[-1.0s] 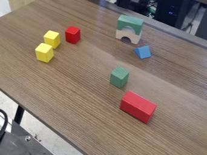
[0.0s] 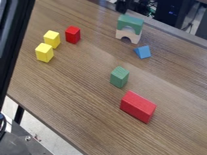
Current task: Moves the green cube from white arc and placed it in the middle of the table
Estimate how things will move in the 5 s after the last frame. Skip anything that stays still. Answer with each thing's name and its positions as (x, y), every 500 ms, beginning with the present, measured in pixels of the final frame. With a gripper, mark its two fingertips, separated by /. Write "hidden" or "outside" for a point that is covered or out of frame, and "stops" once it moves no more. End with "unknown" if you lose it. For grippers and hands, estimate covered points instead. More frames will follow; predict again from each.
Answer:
green arch block: (130, 25) (130, 25) (130, 25) (130, 25) (130, 25) (130, 24) (130, 24) (130, 24) hidden (102, 11) (97, 25)
black robot gripper: (120, 13)/(129, 1) (118, 15)/(127, 3) (118, 19)/(127, 6) (122, 16)/(130, 3) (124, 17)/(131, 5) (124, 21)/(130, 10) (125, 25)/(130, 16) (125, 28)/(129, 20) outside (94, 15)/(100, 8) (90, 29)/(96, 21)

